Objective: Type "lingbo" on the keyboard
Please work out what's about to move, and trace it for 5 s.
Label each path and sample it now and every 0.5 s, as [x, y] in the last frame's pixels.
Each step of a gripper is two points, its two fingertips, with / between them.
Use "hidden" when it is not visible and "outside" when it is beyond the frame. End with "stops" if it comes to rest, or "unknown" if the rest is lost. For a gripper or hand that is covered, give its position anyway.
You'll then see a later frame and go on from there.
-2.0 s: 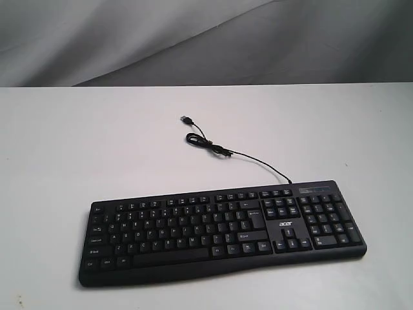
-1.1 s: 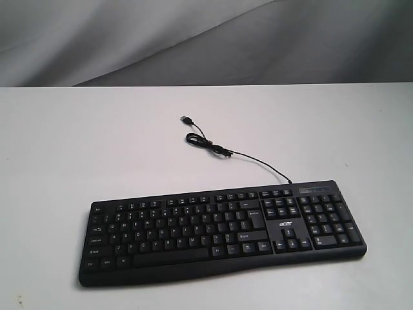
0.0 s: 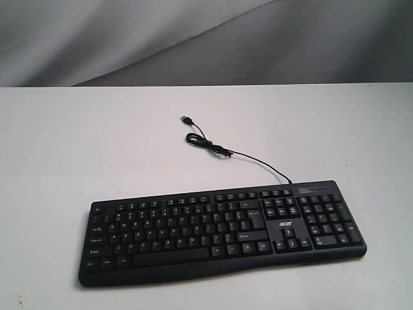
robot's right gripper: outside outside [289, 123]/[289, 123] [188, 176]/[188, 176] [196, 219]/[196, 219] [200, 225]/[200, 225] [203, 223]/[203, 223] [204, 222]/[204, 222] [205, 225]/[205, 225] [205, 226]/[205, 226] [205, 229]/[205, 229]

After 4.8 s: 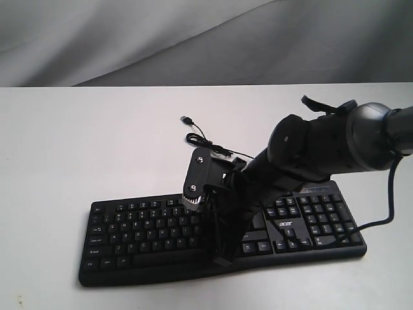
robot's right gripper: [205, 227]/[205, 227] [199, 218]/[199, 218] [188, 216]/[188, 216] [188, 216]/[188, 216] [190, 218]/[190, 218] [179, 220]/[179, 220] [173, 239]/[173, 239] [174, 242]/[174, 242] [175, 241]/[175, 241] [175, 243]/[175, 243] [164, 229]/[164, 229]

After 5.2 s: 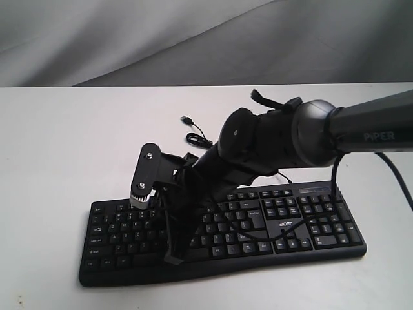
robot's right gripper: [156, 226]/[156, 226] [157, 230]/[157, 230] [157, 230]/[157, 230] [158, 233]/[158, 233] [159, 239]/[159, 239] [162, 241]/[162, 241] [162, 242]/[162, 242] [162, 233]/[162, 233] [192, 210]/[192, 210] [197, 214]/[197, 214] [198, 218]/[198, 218]

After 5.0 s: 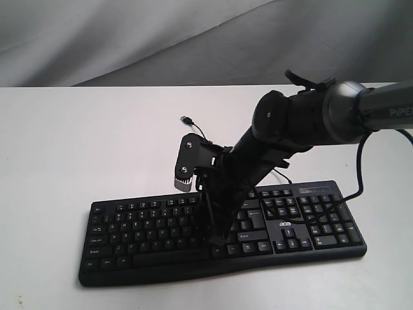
robot's right gripper: [198, 218]/[198, 218] [199, 216]/[199, 216] [201, 219]/[201, 219] [195, 187]/[195, 187] [205, 24]/[205, 24] outside [375, 33]/[375, 33] outside outside outside outside

